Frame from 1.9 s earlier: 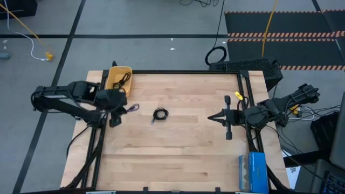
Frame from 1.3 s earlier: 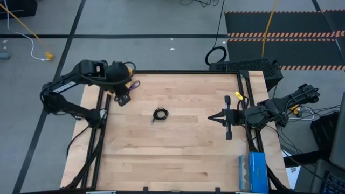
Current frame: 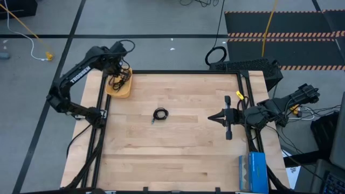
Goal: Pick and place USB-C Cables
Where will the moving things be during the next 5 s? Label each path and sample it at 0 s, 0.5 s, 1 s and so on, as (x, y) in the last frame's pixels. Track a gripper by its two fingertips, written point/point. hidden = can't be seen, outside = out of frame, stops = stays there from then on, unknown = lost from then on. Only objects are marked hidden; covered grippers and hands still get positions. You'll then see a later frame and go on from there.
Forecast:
purple coiled cable: (112, 79) (117, 82) (119, 82) (120, 82) (122, 81) stops
robot's left gripper: (115, 74)/(116, 74) (118, 76)/(119, 77) (121, 77)/(122, 77) (122, 79)/(123, 79) (123, 81)/(124, 81) (121, 81)/(125, 82) (116, 82)/(120, 84) (108, 92)/(112, 94) (127, 93)/(129, 96) (143, 100)/(143, 105) (144, 100)/(144, 106)
robot's right gripper: (208, 118)/(208, 118) (208, 118)/(208, 118) (208, 118)/(208, 118) (208, 118)/(208, 118) (208, 118)/(208, 118) (208, 118)/(208, 118) (208, 118)/(208, 118) (208, 117)/(208, 117) (207, 117)/(207, 117) (203, 111)/(203, 111) (183, 105)/(183, 105)

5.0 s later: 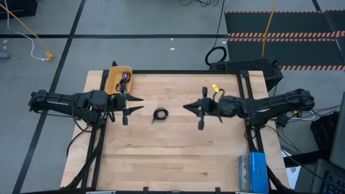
black coiled cable: (160, 114) (160, 114) (160, 114) (160, 114) (160, 114) (161, 115) (164, 114) (168, 112) (172, 107) (182, 100) (193, 103)
robot's right gripper: (183, 105)/(183, 105) (174, 92)/(174, 92) (164, 94)/(164, 94) (163, 107)/(163, 107) (161, 116)/(161, 115) (162, 122)/(162, 117) (163, 120)/(164, 116) (167, 117)/(167, 116) (171, 112)/(171, 111) (181, 107)/(181, 105) (192, 110)/(192, 109)

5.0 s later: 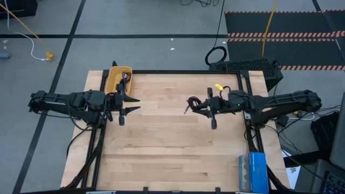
black coiled cable: (193, 103) (196, 102) (198, 100) (193, 100) (184, 103) (175, 107) (175, 107) (176, 108) (176, 109) (174, 109) (164, 109)
robot's left gripper: (140, 101)/(141, 107) (142, 99)/(142, 105) (149, 98)/(150, 104) (158, 95)/(160, 102) (167, 97)/(167, 103) (172, 98)/(172, 110) (180, 100)/(180, 109) (180, 103)/(180, 105) (180, 103)/(180, 105) (178, 103)/(178, 105) (169, 102)/(169, 104)
robot's right gripper: (192, 110)/(192, 109) (197, 109)/(197, 107) (197, 108)/(197, 107) (193, 107)/(193, 105) (185, 109)/(185, 108) (176, 114)/(176, 113) (176, 115)/(175, 113) (176, 115)/(175, 113) (175, 114)/(175, 110) (179, 115)/(178, 105) (188, 116)/(187, 105)

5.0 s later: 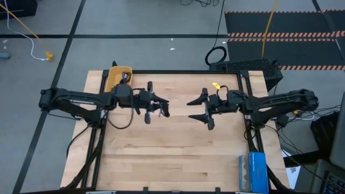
black coiled cable: (164, 109) (149, 111) (148, 112) (144, 106) (132, 87) hidden hidden hidden hidden (121, 85) (121, 86)
robot's left gripper: (169, 102)/(169, 104) (154, 104)/(154, 106) (153, 105)/(153, 107) (149, 99)/(149, 101) (134, 81)/(135, 82) (121, 74)/(122, 75) (107, 64)/(108, 65) (112, 66)/(113, 67) (117, 77)/(118, 77) (120, 81)/(121, 81) (120, 82)/(122, 83)
robot's right gripper: (188, 116)/(187, 105) (195, 116)/(194, 106) (196, 112)/(196, 109) (202, 104)/(202, 104) stops

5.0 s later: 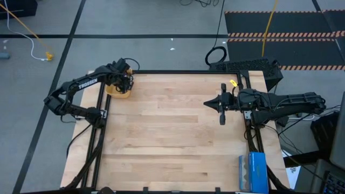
robot's left gripper: (120, 82)/(122, 83) (121, 84)/(122, 84) (119, 83)/(121, 84) (117, 84)/(121, 86) (118, 82)/(122, 84) (120, 82)/(121, 83) (127, 80)/(128, 81) (125, 84)/(125, 84) (128, 91)/(128, 91) (128, 102)/(128, 102) (129, 109)/(129, 109)
robot's right gripper: (204, 103)/(204, 103) (204, 104)/(204, 104) (204, 104)/(204, 104) (204, 104)/(204, 104) (204, 104)/(204, 104) (204, 104)/(204, 104) (204, 104)/(204, 104) (204, 104)/(204, 104) (206, 103)/(206, 103) (210, 101)/(210, 101) (214, 106)/(214, 106)

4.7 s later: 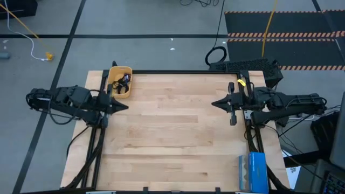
robot's left gripper: (129, 107)/(129, 107) (129, 108)/(129, 108) (128, 107)/(128, 107) (132, 107)/(132, 107) (135, 113)/(135, 113) (134, 115)/(134, 116) stops
robot's right gripper: (211, 104)/(211, 104) (215, 104)/(215, 104) (215, 104)/(215, 104) (215, 105)/(215, 105) (210, 110)/(210, 110) (210, 117)/(210, 117) (211, 120)/(211, 120) (211, 121)/(211, 121) (211, 120)/(211, 120) (213, 120)/(213, 120) (216, 119)/(216, 119)

